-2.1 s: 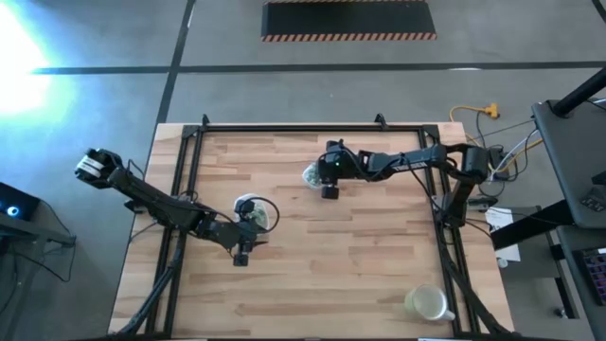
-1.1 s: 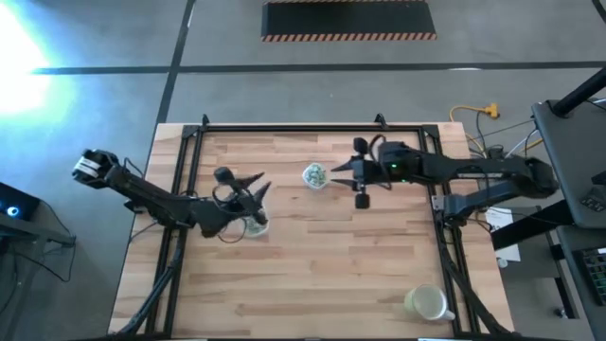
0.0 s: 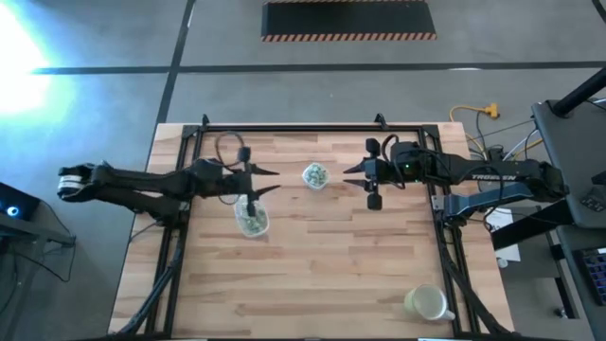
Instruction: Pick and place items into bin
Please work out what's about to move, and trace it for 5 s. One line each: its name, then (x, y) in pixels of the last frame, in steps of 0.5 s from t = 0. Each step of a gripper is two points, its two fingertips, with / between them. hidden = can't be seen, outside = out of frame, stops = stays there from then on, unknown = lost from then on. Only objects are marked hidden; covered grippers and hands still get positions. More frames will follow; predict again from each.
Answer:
robot's left gripper: (280, 173)/(281, 182) (243, 169)/(244, 179) (220, 169)/(222, 178) (217, 169)/(219, 179) (217, 170)/(219, 180) (217, 171)/(219, 180) (217, 175)/(218, 185) (217, 176)/(217, 186) (217, 176)/(217, 186) (216, 178)/(217, 188) (221, 180)/(222, 190)
robot's right gripper: (344, 180)/(344, 174) (351, 181)/(351, 174) (384, 176)/(384, 170) (390, 173)/(390, 168) (388, 183)/(387, 178) (404, 194)/(402, 189) (410, 204)/(408, 200) (407, 206)/(406, 201) (407, 207)/(406, 202) (406, 208)/(404, 204) (404, 203)/(403, 198)

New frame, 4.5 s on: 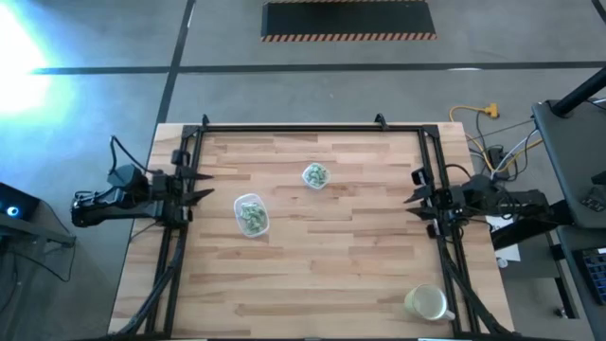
robot's right gripper: (406, 208)/(404, 204) (404, 203)/(403, 198) (404, 202)/(403, 198) (395, 201)/(395, 196) (388, 193)/(388, 189) (383, 200)/(383, 196) (381, 202)/(381, 198) (380, 201)/(380, 197) (382, 200)/(382, 195) (384, 207)/(384, 202) (383, 207)/(383, 203)

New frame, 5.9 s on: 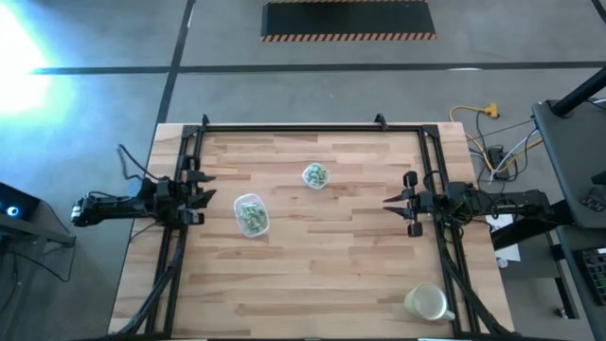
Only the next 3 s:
robot's left gripper: (221, 180)/(222, 190) (228, 179)/(227, 187) (243, 190)/(243, 197) (242, 188)/(242, 195) (235, 188)/(234, 196) stops

